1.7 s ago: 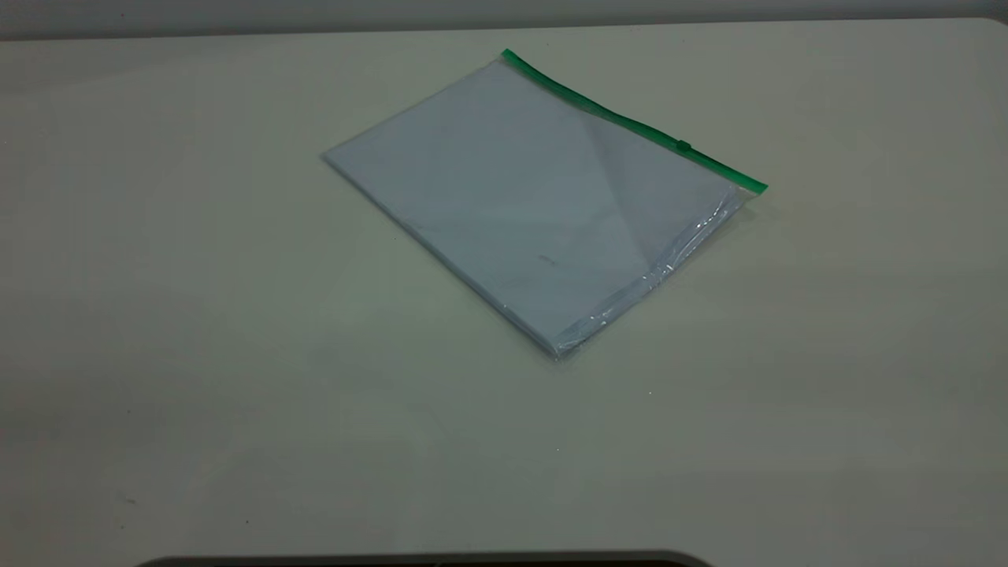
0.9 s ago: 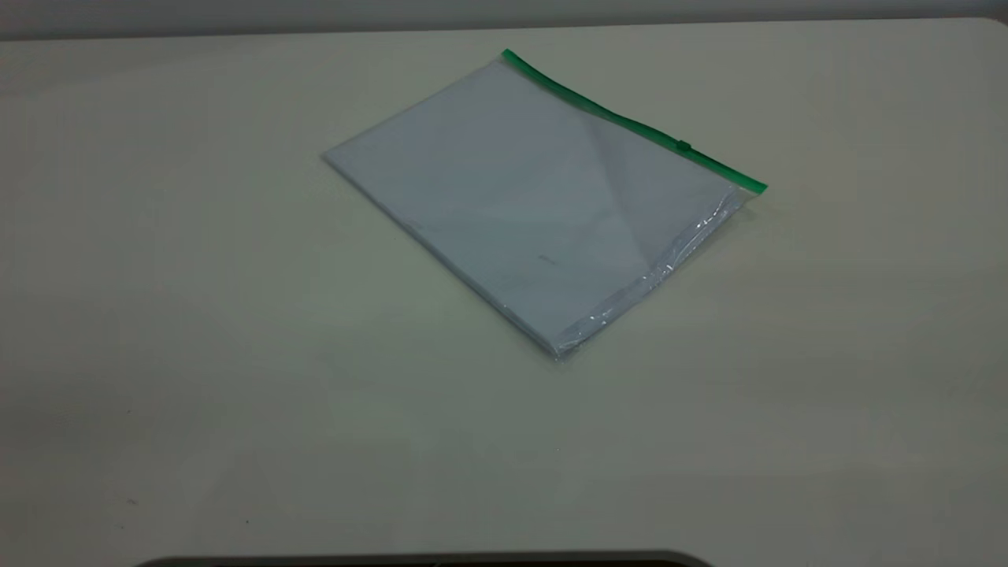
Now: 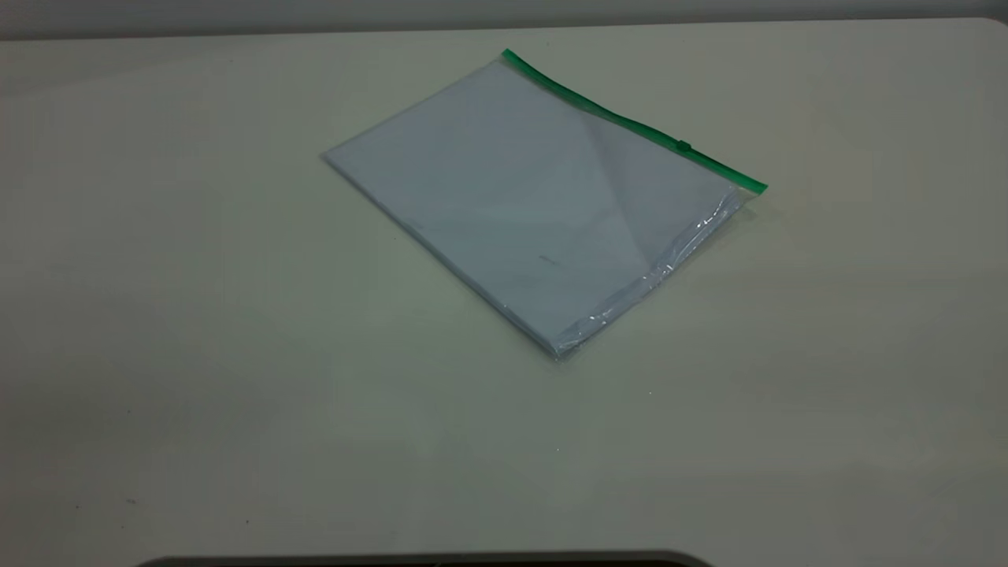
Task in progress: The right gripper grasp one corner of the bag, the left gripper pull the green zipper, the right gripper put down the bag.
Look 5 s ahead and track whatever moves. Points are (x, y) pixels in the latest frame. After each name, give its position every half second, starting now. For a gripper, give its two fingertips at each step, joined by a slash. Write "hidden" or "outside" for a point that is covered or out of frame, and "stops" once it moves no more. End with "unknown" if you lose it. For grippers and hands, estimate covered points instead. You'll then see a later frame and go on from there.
clear plastic bag with green zipper: (540, 195) (540, 195) (540, 195) (540, 195) (537, 197) (528, 200) (520, 203) (485, 229) (470, 231) (461, 227) (462, 229)
robot's left gripper: outside outside outside outside outside outside outside outside outside (509, 34)/(536, 45) (510, 54)/(533, 64)
robot's right gripper: outside outside (873, 74)/(933, 99) (738, 149)/(779, 170) (756, 176)/(789, 196) (693, 182)/(713, 194) (673, 176)/(675, 177) (611, 164)/(613, 164) (559, 68)/(560, 69) (564, 79)/(565, 79) (562, 80)/(563, 81)

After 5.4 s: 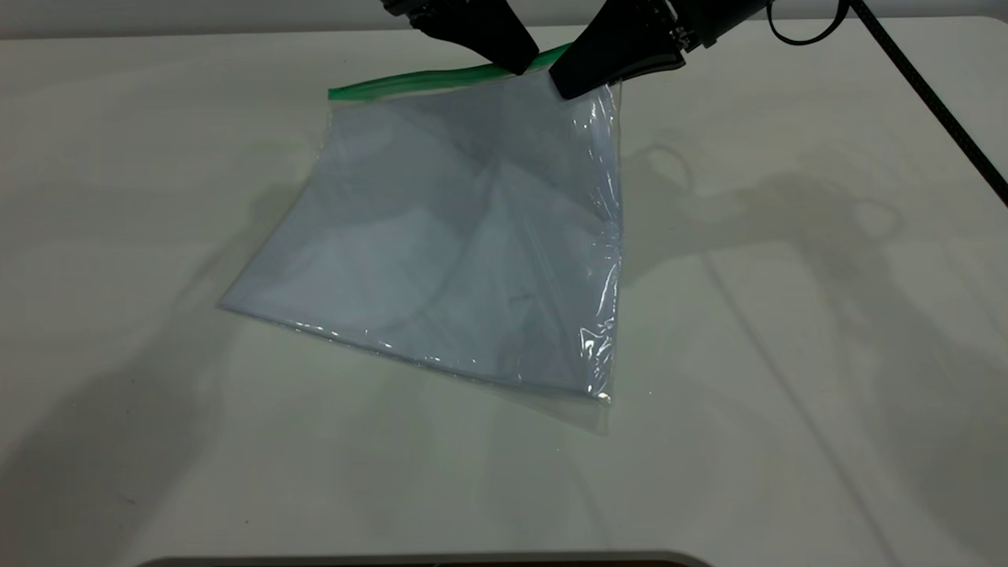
clear plastic bag with green zipper: (463, 230) (482, 219) (501, 207) (521, 196) (523, 195) (523, 195) (524, 195) (525, 188) (528, 169) (531, 153) (533, 156)
robot's left gripper: (527, 58)/(537, 65) (531, 56)/(538, 61) (530, 53)/(531, 53) (514, 42)/(514, 42) outside (551, 19)/(566, 31) (562, 23)/(569, 29) (552, 24)/(555, 26) (482, 32)/(484, 34) (369, 61)/(371, 63) (300, 86)/(303, 88)
robot's right gripper: (564, 81)/(565, 82) (594, 66)/(595, 67) (613, 30)/(614, 31) (620, 25)/(621, 26) (624, 24)/(625, 25) (624, 24)/(625, 25) (624, 24)/(625, 25) (625, 18)/(626, 19) outside outside outside

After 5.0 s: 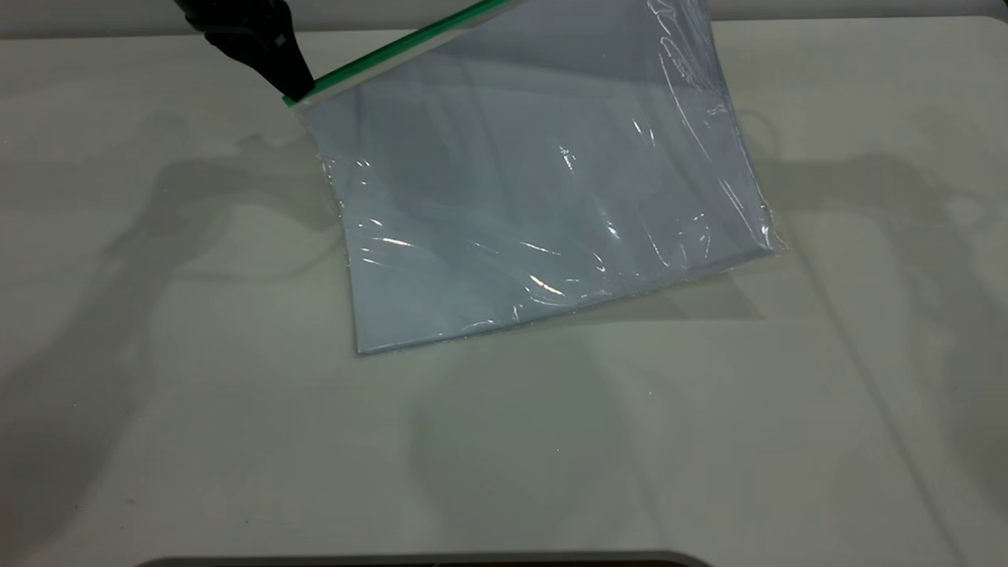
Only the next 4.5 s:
clear plastic bag with green zipper: (532, 151) (535, 204) (520, 232) (513, 243) stops
robot's left gripper: (299, 86)/(302, 88) outside outside outside outside outside outside outside outside outside
robot's right gripper: outside (629, 26)/(630, 28) (691, 97)/(718, 100) outside outside outside outside outside outside outside

